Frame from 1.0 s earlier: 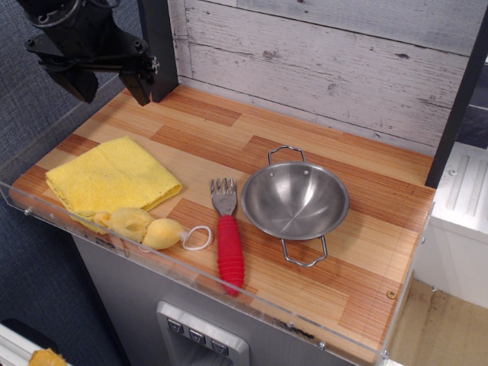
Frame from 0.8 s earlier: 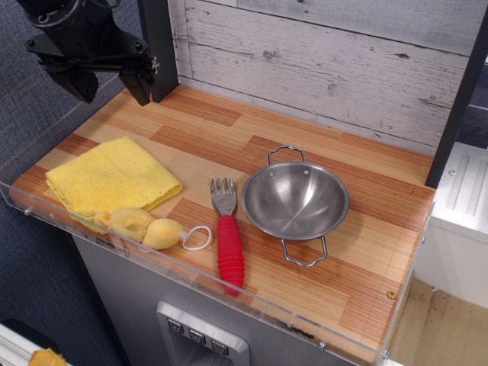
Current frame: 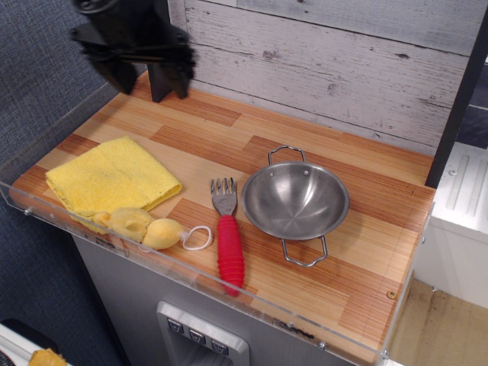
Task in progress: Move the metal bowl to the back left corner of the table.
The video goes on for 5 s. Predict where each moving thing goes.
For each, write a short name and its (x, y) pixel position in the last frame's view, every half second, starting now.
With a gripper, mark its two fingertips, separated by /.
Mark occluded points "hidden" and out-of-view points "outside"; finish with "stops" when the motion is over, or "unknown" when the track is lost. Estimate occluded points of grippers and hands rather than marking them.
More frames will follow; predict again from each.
metal bowl: (295, 202) (295, 202) (295, 202) (293, 203) (281, 205) (270, 208) (256, 184) (234, 128) (202, 103) (197, 112) (192, 120)
black robot gripper: (127, 93)/(183, 98) (187, 134)/(239, 141) (213, 174)/(265, 181) (214, 209)/(263, 220) (214, 205)/(246, 214) (214, 202)/(228, 209) (206, 172)/(216, 177) (190, 115)/(199, 119) (162, 91)/(171, 94) (156, 103)/(164, 106) (150, 116)/(158, 119)

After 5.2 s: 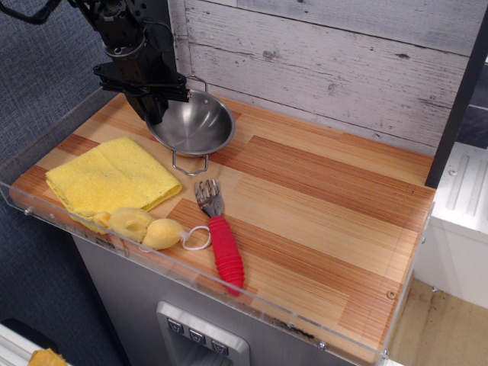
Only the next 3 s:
metal bowl: (190, 124) (193, 123) (188, 132) (185, 137) stops
black robot gripper: (147, 121)/(156, 124) (151, 121)/(159, 124) (144, 131)/(161, 135) (136, 133)/(166, 140) (130, 130)/(172, 140) (133, 91)/(178, 99) (133, 47)/(179, 59)

